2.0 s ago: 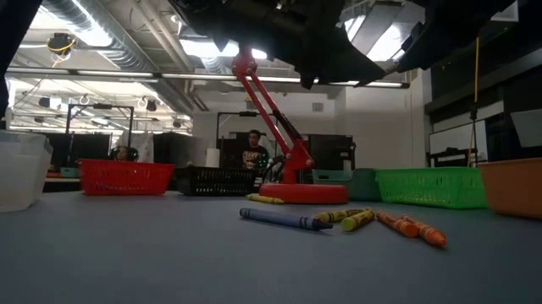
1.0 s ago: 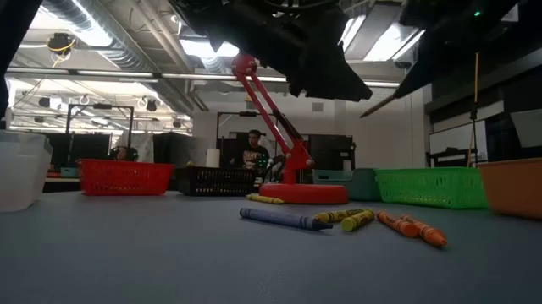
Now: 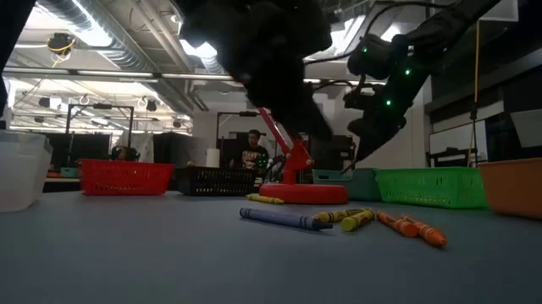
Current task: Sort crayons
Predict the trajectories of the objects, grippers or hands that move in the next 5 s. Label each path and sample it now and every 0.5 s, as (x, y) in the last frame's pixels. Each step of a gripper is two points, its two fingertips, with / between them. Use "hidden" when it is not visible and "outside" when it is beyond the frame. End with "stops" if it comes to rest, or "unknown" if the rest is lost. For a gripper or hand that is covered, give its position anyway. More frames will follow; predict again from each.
blue crayon: (285, 220) (285, 220) (285, 220) (285, 219) (285, 218) (279, 206) (240, 149) (177, 123) (143, 130) hidden hidden
robot's left gripper: (331, 138)/(328, 132) (281, 162)/(269, 156) (274, 190)/(261, 187) (264, 225)/(250, 226) (260, 226)/(258, 227) (258, 223)/(258, 223) (228, 146)/(227, 146) (171, 119)/(171, 119) (139, 127)/(139, 127) (127, 138)/(127, 141) (140, 142)/(142, 145)
robot's right gripper: (359, 158)/(360, 157) (358, 164)/(362, 161) (356, 166)/(361, 163) (353, 162)/(357, 161) (347, 126)/(346, 133) (363, 115)/(356, 123) (366, 112)/(357, 118) (329, 142)/(323, 146) (330, 175)/(323, 176) (331, 171)/(323, 174) (344, 171)/(331, 173)

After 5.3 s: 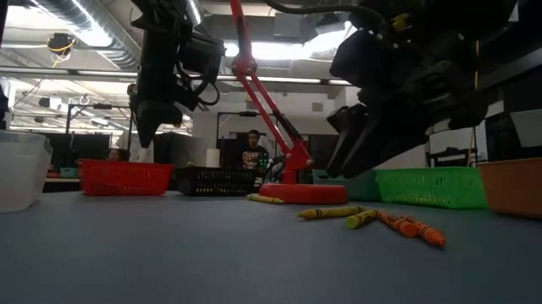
dark yellow crayon: (331, 212) (325, 212) (324, 204) (337, 165) (358, 135) (399, 143) (414, 148) hidden hidden hidden hidden
robot's left gripper: (143, 142)/(144, 145) (145, 143)/(147, 146) (151, 145)/(153, 148) (152, 145)/(154, 148) (154, 145)/(156, 148) (156, 146)/(158, 148) (165, 146)/(167, 148) (196, 142)/(198, 143) (250, 154)/(254, 155) (255, 180)/(260, 182) (250, 193)/(255, 196)
robot's right gripper: (344, 174)/(332, 174) (350, 220)/(338, 217) (340, 217)/(338, 217) (343, 185)/(342, 185) (363, 134)/(362, 133) (412, 145)/(412, 144) (423, 149)/(423, 147) (422, 151)/(424, 145) (420, 151)/(421, 146) stops

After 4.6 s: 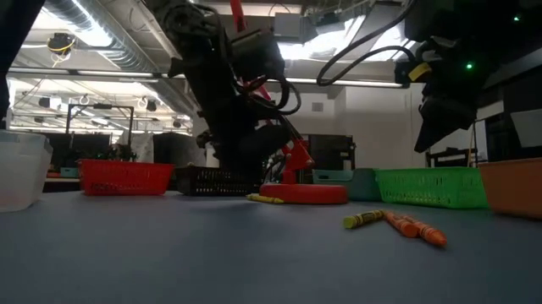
yellow crayon: (265, 199) (264, 200) (264, 201) (256, 201) (246, 202) (239, 202) (235, 202) (230, 188) (225, 174) hidden hidden
robot's left gripper: (254, 181)/(259, 182) (250, 193)/(255, 195) (245, 188)/(249, 189) (255, 182)/(262, 179) (229, 192)/(239, 189) (231, 191)/(242, 188) (229, 206)/(240, 203) (228, 206)/(229, 206) (227, 192)/(227, 191) (226, 150)/(227, 150) (217, 151)/(217, 151)
robot's right gripper: (417, 150)/(419, 145) (417, 150)/(419, 145) (417, 150)/(419, 145) (414, 149)/(416, 145) (413, 149)/(415, 145) (406, 148)/(409, 144) (406, 148)/(409, 144) (406, 148)/(409, 144) (405, 147)/(408, 143) (407, 150)/(409, 146) (409, 152)/(411, 149)

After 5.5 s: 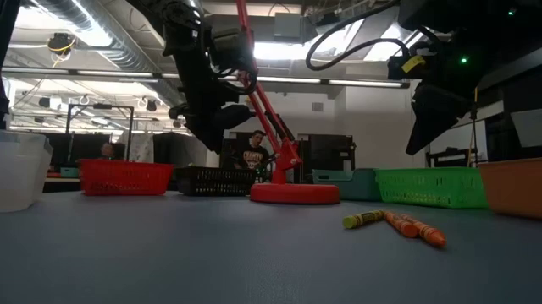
robot's left gripper: (214, 150)/(219, 152) (211, 152)/(215, 153) (224, 150)/(229, 149) (312, 119)/(319, 111) (344, 178)/(353, 172) (360, 165)/(368, 160) (379, 140)/(388, 135) (367, 165)/(375, 163) (360, 194)/(369, 194) (352, 217)/(361, 218) (354, 213)/(364, 213)
robot's right gripper: (409, 153)/(411, 150) (409, 153)/(411, 150) (409, 153)/(411, 150) (405, 152)/(408, 149) (401, 150)/(404, 148) stops

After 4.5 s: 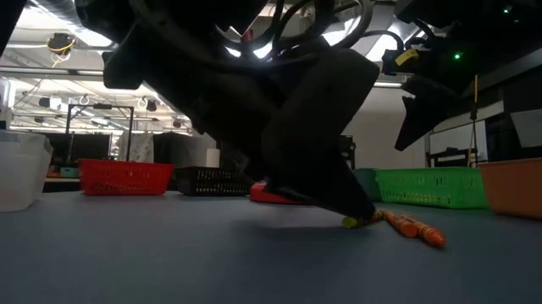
yellow-green crayon: (364, 219) (361, 217) (358, 216) (353, 211) (317, 183) (235, 127) hidden hidden hidden hidden hidden
robot's left gripper: (352, 217)/(361, 218) (354, 213)/(364, 213) (341, 219)/(349, 220) (335, 224)/(336, 224) (313, 177)/(314, 177) (210, 114)/(210, 114) (202, 128)/(203, 128) (202, 136)/(205, 137) (204, 130)/(208, 133) (216, 108)/(218, 107) (237, 63)/(237, 56)
robot's right gripper: (398, 149)/(401, 147) (397, 149)/(400, 147) (397, 149)/(400, 147) (397, 149)/(400, 147) (400, 151)/(403, 149) (399, 150)/(402, 149) (388, 142)/(388, 145) (386, 131)/(382, 136) (389, 131)/(383, 135) (384, 111)/(375, 118) (414, 115)/(394, 123)

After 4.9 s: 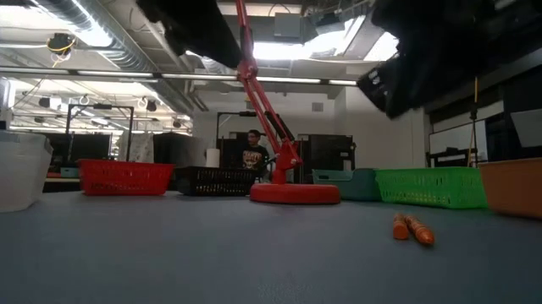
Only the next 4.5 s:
orange crayon: (400, 226) (400, 226) (398, 226) (397, 226) (397, 226) (393, 226) (373, 222) (352, 218) (330, 214) (307, 209)
orange crayon: (419, 231) (419, 231) (424, 220) (446, 239) stops
robot's left gripper: (238, 65)/(239, 59) (225, 67)/(225, 60) (226, 67)/(226, 60) (230, 65)/(230, 58) (230, 65)/(230, 58) (231, 65)/(232, 58) (231, 65)/(232, 59) (231, 65)/(232, 59) (231, 65)/(233, 58) (251, 107)/(255, 98)
robot's right gripper: (411, 101)/(392, 111) (405, 176)/(382, 178) (411, 215)/(387, 213) (406, 221)/(382, 218) (406, 221)/(382, 218) (399, 222)/(377, 218) (399, 222)/(376, 218) (387, 220)/(384, 219) (367, 207)/(366, 207) (346, 199)/(346, 199)

